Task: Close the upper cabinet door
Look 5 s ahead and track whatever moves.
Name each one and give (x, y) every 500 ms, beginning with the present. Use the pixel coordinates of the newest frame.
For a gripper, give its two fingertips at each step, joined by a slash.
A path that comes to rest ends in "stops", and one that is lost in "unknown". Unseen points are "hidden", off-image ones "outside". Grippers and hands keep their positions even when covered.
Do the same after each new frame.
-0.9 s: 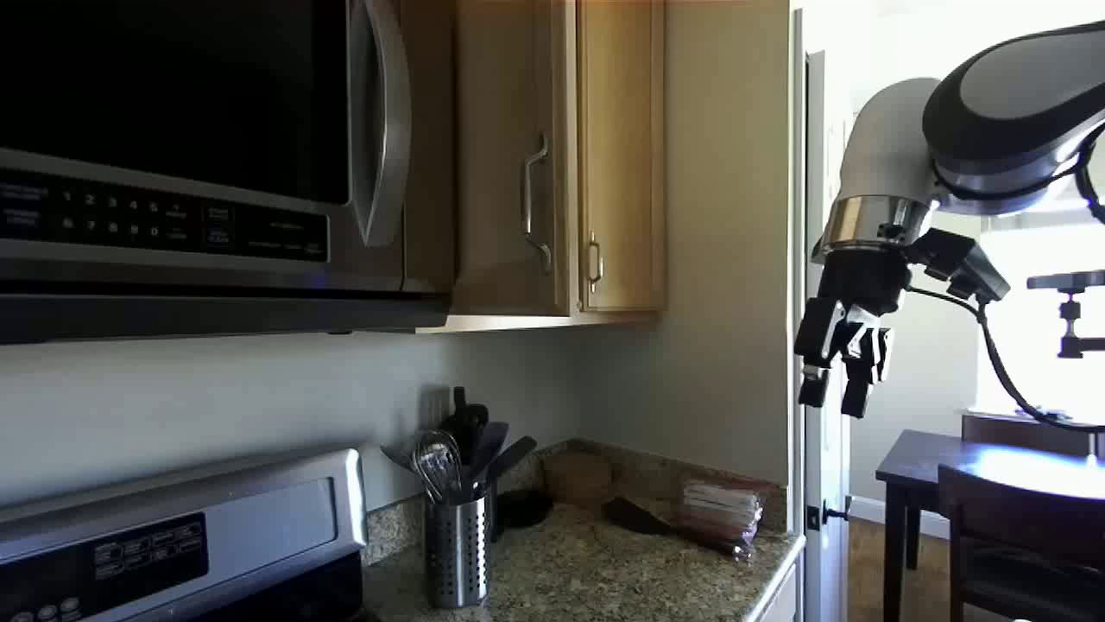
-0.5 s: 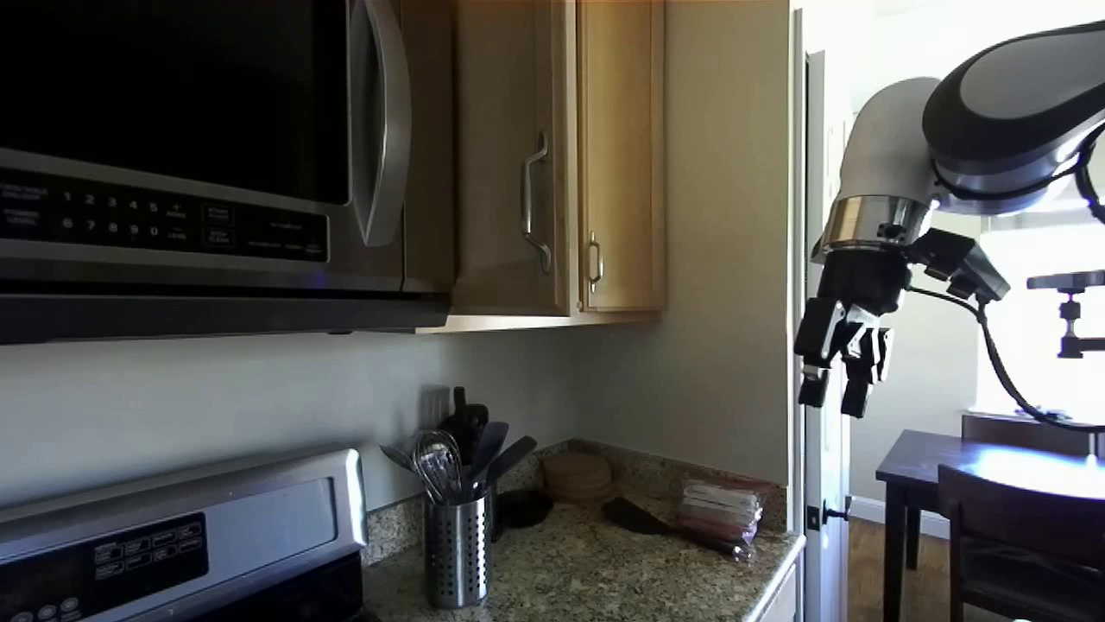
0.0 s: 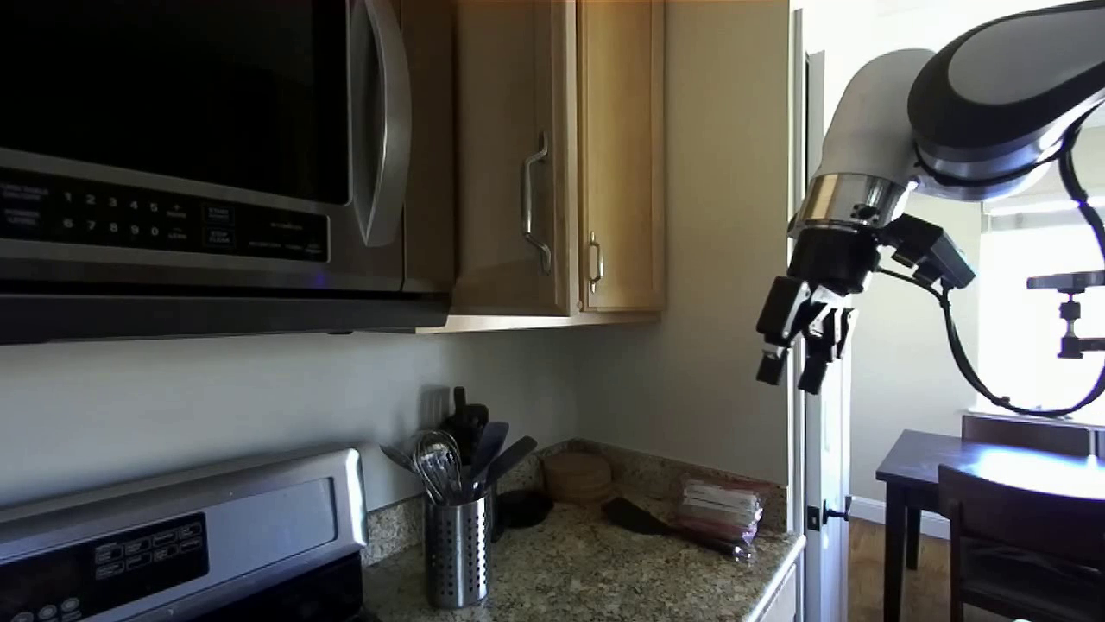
wooden cabinet door: (514, 149) (514, 149) (514, 149) (514, 149) (514, 149) (514, 149) (514, 149) (518, 149) (528, 149) (553, 149) (557, 149)
gripper: (804, 388)/(767, 380) (719, 309)/(687, 287) (652, 225)/(621, 183) (603, 151)/(569, 89) (588, 100)/(552, 24) (590, 101)/(545, 36) (593, 104)/(543, 45) (598, 103)/(543, 52) (631, 116)/(570, 81) (684, 205)/(630, 196) (684, 272)/(636, 271)

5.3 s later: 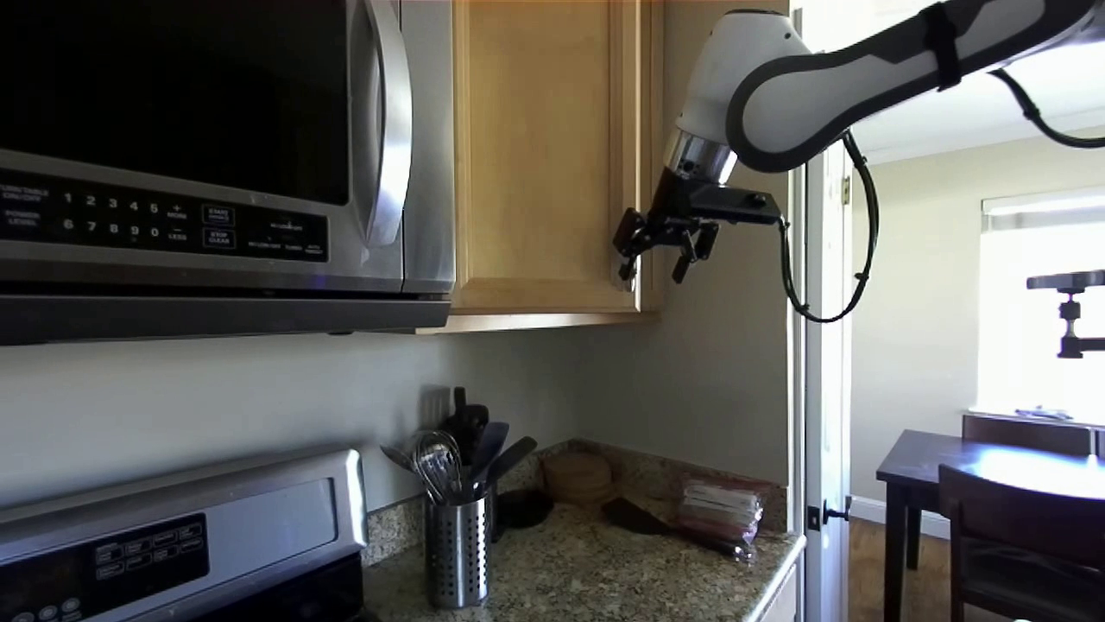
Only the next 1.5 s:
gripper: (674, 278)/(626, 276) (675, 311)/(624, 309) (705, 379)/(655, 388) (718, 410)/(669, 422)

